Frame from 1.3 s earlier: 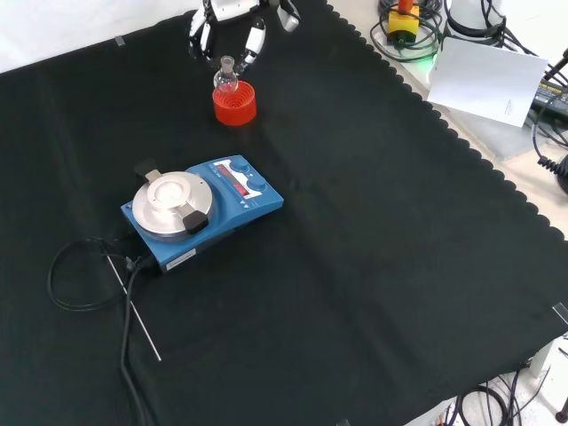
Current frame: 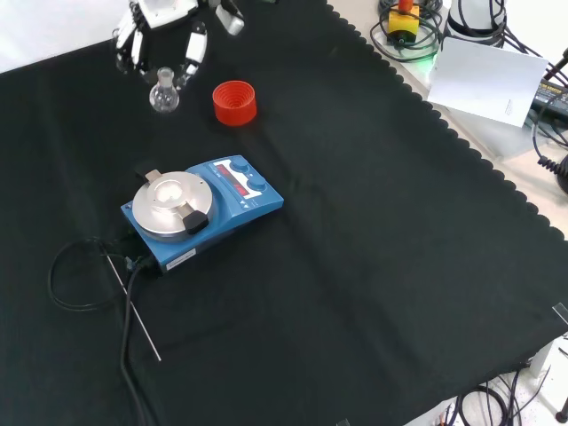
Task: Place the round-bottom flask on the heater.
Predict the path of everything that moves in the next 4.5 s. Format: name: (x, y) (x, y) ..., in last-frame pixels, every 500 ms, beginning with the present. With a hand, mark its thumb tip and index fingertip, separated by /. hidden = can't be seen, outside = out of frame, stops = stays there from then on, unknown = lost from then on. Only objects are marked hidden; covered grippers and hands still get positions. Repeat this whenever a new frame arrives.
clear glass round-bottom flask: (164, 93) (164, 116) (165, 135) (167, 150) (167, 164) (165, 172) (164, 179) (164, 183) stops
five-fingered robot hand: (177, 87)/(154, 80) (176, 108)/(153, 103) (177, 127)/(153, 123) (179, 143)/(153, 140) (178, 157)/(152, 154) (176, 165)/(151, 162) (175, 170)/(149, 169) (176, 173)/(148, 174) (177, 173)/(144, 174) (178, 172)/(138, 172)

